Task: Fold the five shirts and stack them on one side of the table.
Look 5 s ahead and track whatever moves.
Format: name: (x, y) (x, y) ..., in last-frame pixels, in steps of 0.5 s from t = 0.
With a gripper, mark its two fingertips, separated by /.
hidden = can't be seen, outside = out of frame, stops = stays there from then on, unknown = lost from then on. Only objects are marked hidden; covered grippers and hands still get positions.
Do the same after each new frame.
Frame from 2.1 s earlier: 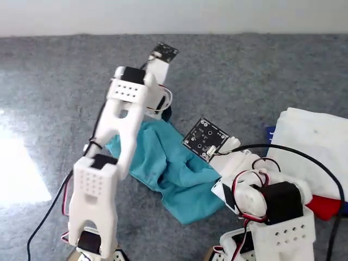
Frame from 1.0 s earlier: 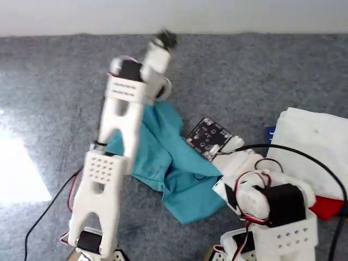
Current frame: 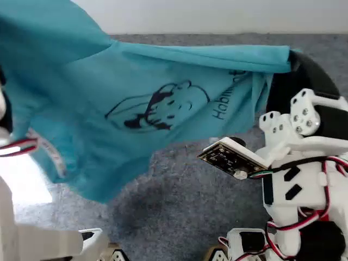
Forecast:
teal printed T-shirt: (120, 94) (117, 115) (114, 138) (130, 160) (138, 180) (138, 181) (138, 182) (138, 182) (138, 182) (136, 169) (123, 135)
left gripper: outside outside outside (20, 71)/(15, 73) (70, 128)/(67, 129) (75, 135)/(71, 136) (79, 142)/(75, 143) (82, 147)/(78, 148) (82, 147)/(78, 148) (59, 107)/(54, 108) (11, 72)/(10, 75)
right gripper: (285, 58)/(291, 52) (307, 82)/(313, 76) (290, 119)/(294, 113) (250, 149)/(255, 142) (224, 170)/(232, 162) (215, 175)/(225, 167) (207, 181)/(217, 172) (204, 188)/(214, 177) (200, 188)/(206, 183) (196, 134)/(200, 131) (247, 76)/(252, 71)

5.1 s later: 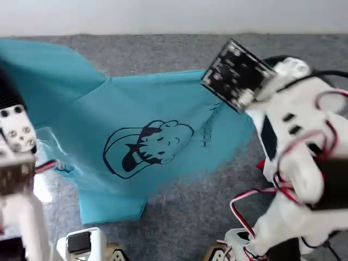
teal printed T-shirt: (120, 128) (125, 114) (130, 144) (124, 170) (129, 172) stops
left gripper: (1, 65)/(0, 69) outside outside (25, 38)/(21, 36) (65, 101)/(60, 101) (63, 99)/(56, 100) (61, 98)/(51, 99) (58, 96)/(46, 98) (48, 130)/(35, 130) (47, 151)/(41, 152) (47, 151)/(41, 152)
right gripper: (260, 65)/(265, 60) (320, 67)/(327, 59) (309, 103)/(322, 90) (264, 95)/(269, 91) (223, 110)/(234, 107) (217, 130)/(229, 125) (211, 150)/(225, 142) (205, 170)/(220, 159) (193, 179)/(206, 170) (187, 190)/(204, 172) (184, 185)/(188, 182)

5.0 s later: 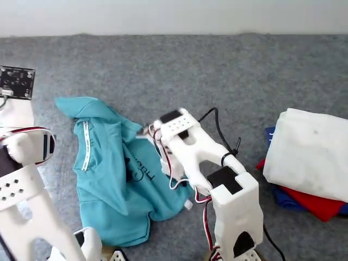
teal printed T-shirt: (129, 172) (139, 149) (142, 147) (144, 146) (145, 145) (145, 141) (143, 124) (140, 100) (130, 103) (135, 130) (151, 146)
left gripper: (47, 151)/(41, 152) (91, 162)/(81, 161) (130, 193)/(118, 182) (153, 217)/(139, 198) (147, 221)/(136, 205) (141, 202)/(135, 196) (98, 148)/(95, 147) (30, 78)/(27, 79) outside outside (66, 64)/(63, 63)
right gripper: (184, 185)/(188, 182) (211, 109)/(215, 106) (220, 102)/(223, 99) (226, 101)/(230, 98) (228, 101)/(232, 98) (228, 101)/(232, 98) (237, 89)/(241, 85) (252, 68)/(257, 64) (288, 74)/(299, 67) (284, 98)/(295, 94) (253, 101)/(258, 97)

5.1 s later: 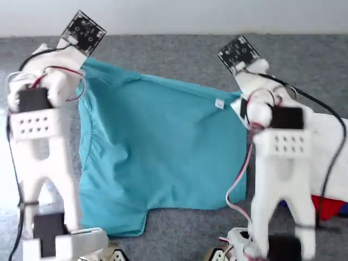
teal printed T-shirt: (154, 149) (154, 122) (154, 124) (154, 136) (154, 147) (154, 151) stops
left gripper: (66, 64)/(63, 63) (84, 29)/(81, 27) (87, 54)/(83, 54) (87, 105)/(84, 104) (88, 155)/(84, 154) (90, 180)/(85, 177) (93, 199)/(85, 193) (78, 175)/(67, 171) (37, 170)/(27, 167) outside outside
right gripper: (246, 101)/(251, 98) (234, 69)/(239, 66) (235, 87)/(240, 84) (235, 115)/(240, 113) (235, 144)/(240, 142) (236, 153)/(242, 150) (238, 157)/(245, 154) (241, 144)/(253, 140) (205, 143)/(215, 137) (143, 170)/(150, 161) (116, 196)/(123, 185)

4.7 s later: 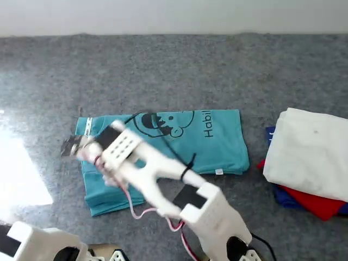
teal printed T-shirt: (154, 153) (154, 153) (154, 153) (154, 154) (152, 155) (155, 149) (158, 145) (158, 146) stops
right gripper: (118, 185)/(125, 175) (115, 204)/(122, 191) (113, 210)/(122, 195) (114, 211)/(117, 206) (103, 200)/(105, 196) (114, 168)/(117, 165) (123, 145)/(126, 141) (123, 155)/(126, 151) (132, 147)/(135, 143) (127, 153)/(130, 149) (136, 168)/(139, 164)

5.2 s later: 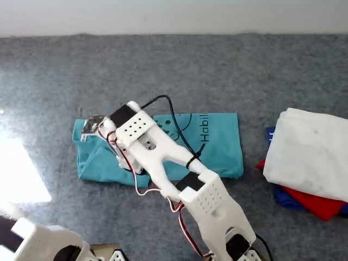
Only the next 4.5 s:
right gripper: (141, 174)/(145, 171) (132, 157)/(135, 153) (123, 168)/(126, 165) (118, 180)/(121, 176) (119, 174)/(122, 171) (123, 165)/(126, 162) (124, 154)/(127, 151) (111, 172)/(115, 169) (133, 170)/(136, 167) (121, 158)/(125, 154)

